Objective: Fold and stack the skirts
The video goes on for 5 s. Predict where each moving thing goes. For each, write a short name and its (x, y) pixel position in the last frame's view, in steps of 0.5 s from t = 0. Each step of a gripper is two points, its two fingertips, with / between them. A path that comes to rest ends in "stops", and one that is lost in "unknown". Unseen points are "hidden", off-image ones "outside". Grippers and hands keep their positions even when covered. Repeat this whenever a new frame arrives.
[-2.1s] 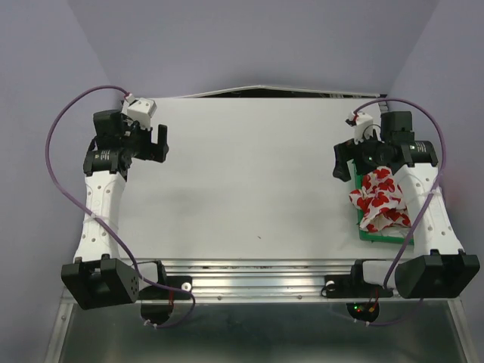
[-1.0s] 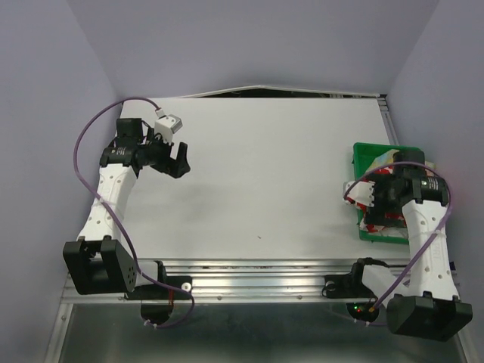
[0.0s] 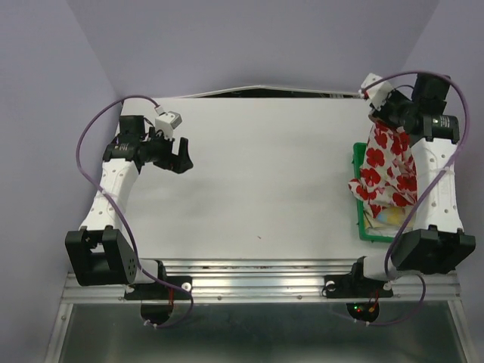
white skirt with red flowers: (386, 171) (331, 105) (243, 148) (233, 170) (233, 170) (232, 168) (226, 157) (228, 121) (228, 81) (235, 105) (239, 151)
robot's left gripper: (174, 157)/(193, 165) (164, 136)/(186, 142) (162, 137)/(184, 144) (176, 177)/(186, 194) (169, 188)/(170, 200) (172, 188)/(173, 201) (175, 189)/(175, 189) (169, 114)/(169, 114) (164, 35)/(164, 35) (174, 97)/(174, 97) (179, 187)/(180, 189)
robot's right gripper: (383, 107)/(383, 107) (339, 28)/(339, 28) (272, 110)/(284, 102) (291, 180)/(304, 164) (278, 220)/(278, 202) (269, 220)/(267, 203) (268, 202)/(268, 202) (279, 103)/(279, 103) (283, 38)/(283, 38) (286, 102)/(286, 102) (290, 203)/(289, 183)

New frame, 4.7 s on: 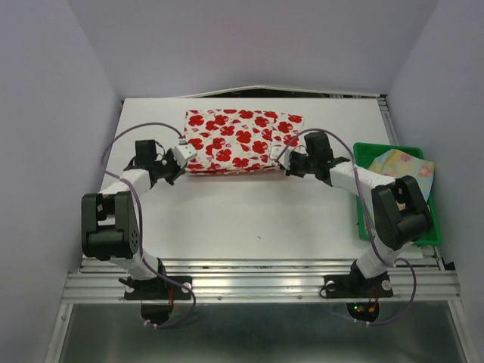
white skirt with red flowers: (240, 141) (237, 159) (236, 166) (235, 166) (232, 173) (231, 178) (233, 181) (238, 190) (239, 198) stops
robot's left gripper: (184, 170)/(184, 170) (170, 189)/(173, 202) (172, 164)/(177, 170) (181, 166)/(184, 167) (196, 138)/(200, 140) (189, 128)/(195, 132) (186, 137)/(191, 140) (197, 169)/(201, 173) (191, 139)/(197, 145) (193, 135)/(200, 140) (188, 138)/(195, 142)
robot's right gripper: (285, 165)/(285, 165) (297, 210)/(296, 184) (270, 171)/(278, 155) (275, 169)/(282, 161) (252, 211)/(258, 204) (254, 164)/(261, 157) (263, 174)/(269, 167) (272, 187)/(277, 178) (273, 184)/(277, 173) (280, 136)/(287, 128) (272, 137)/(279, 129)

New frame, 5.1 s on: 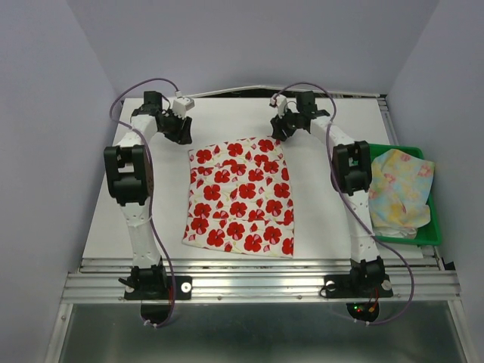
white skirt with red flowers: (239, 198) (239, 198) (239, 198) (240, 196) (246, 182) (241, 172) (238, 186) (240, 171) (240, 172) (242, 175) (240, 175)
robot's left gripper: (185, 138)/(192, 142) (184, 141)/(191, 145) (186, 145)/(193, 150) (194, 148)/(194, 148) (194, 138)/(194, 138) (189, 130)/(189, 130) (190, 183)/(190, 183) (193, 163)/(193, 163) (189, 154)/(189, 154) (196, 194)/(197, 195) (191, 176)/(197, 189)
robot's right gripper: (272, 137)/(278, 129) (274, 137)/(274, 137) (273, 137)/(273, 137) (275, 134)/(275, 134) (276, 117)/(276, 117) (282, 110)/(282, 110) (278, 181)/(278, 181) (277, 159)/(277, 159) (282, 146)/(282, 146) (288, 192)/(288, 192) (281, 171)/(286, 161)

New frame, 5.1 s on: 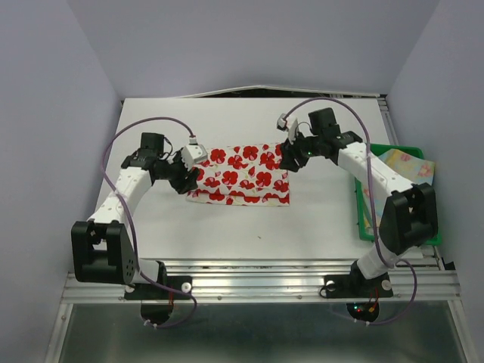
white skirt with red flowers: (240, 175) (240, 175) (239, 178) (237, 180) (237, 180) (236, 176) (234, 167) (232, 167) (230, 171) stops
robot's left gripper: (192, 176)/(198, 186) (197, 176)/(199, 178) (197, 193)/(197, 193) (196, 192)/(199, 197) (203, 188)/(207, 198) (208, 195)/(208, 195) (220, 192)/(220, 192) (223, 192)/(223, 192) (223, 197)/(228, 202) (228, 170)/(237, 178) (208, 182)/(217, 188)
robot's right gripper: (278, 167)/(283, 159) (260, 180)/(263, 177) (261, 197)/(262, 195) (261, 202)/(263, 198) (267, 204)/(269, 203) (277, 188)/(277, 188) (274, 162)/(278, 162) (270, 186)/(270, 187) (264, 177)/(264, 177) (276, 170)/(276, 170) (277, 175)/(281, 178)

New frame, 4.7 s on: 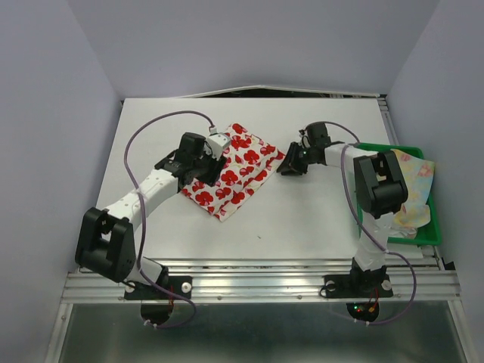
white skirt with red flowers: (230, 172) (230, 172) (233, 169) (238, 165) stops
robot's left gripper: (209, 170)/(220, 178) (199, 180)/(209, 184) (178, 173)/(188, 175) (202, 182)/(205, 183) (194, 174)/(209, 175) (184, 169)/(197, 170) (191, 172)/(213, 180) (217, 186)/(226, 208) stops
robot's right gripper: (277, 171)/(281, 173) (271, 170)/(274, 172) (265, 159)/(266, 159) (262, 144)/(273, 146) (266, 160)/(275, 164) (249, 181)/(256, 182) (255, 184)/(262, 185) (253, 187)/(259, 188) (253, 190)/(259, 191) (256, 189)/(258, 189) (260, 190)/(260, 190)

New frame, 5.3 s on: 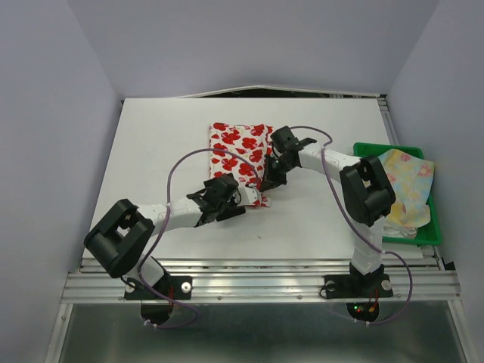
white skirt with red flowers: (241, 165) (244, 163) (252, 165) (252, 165) (252, 165) (252, 165) (251, 165) (251, 170) (251, 185) (253, 189) (251, 198)
robot's left gripper: (216, 184)/(224, 206) (217, 184)/(225, 206) (217, 184)/(225, 205) (224, 190)/(231, 214) (230, 196)/(233, 211) (232, 196)/(232, 210) (238, 198)/(238, 205) (241, 204)/(241, 204) (242, 221)/(242, 221) (250, 214)/(250, 214) (247, 188)/(247, 188)
robot's right gripper: (260, 190)/(260, 190) (269, 187)/(269, 187) (272, 197)/(272, 197) (268, 194)/(273, 195) (270, 146)/(278, 148) (264, 158)/(270, 159) (264, 158)/(270, 159) (264, 156)/(270, 157) (257, 132)/(268, 131) (252, 158)/(254, 157) (250, 177)/(250, 177)

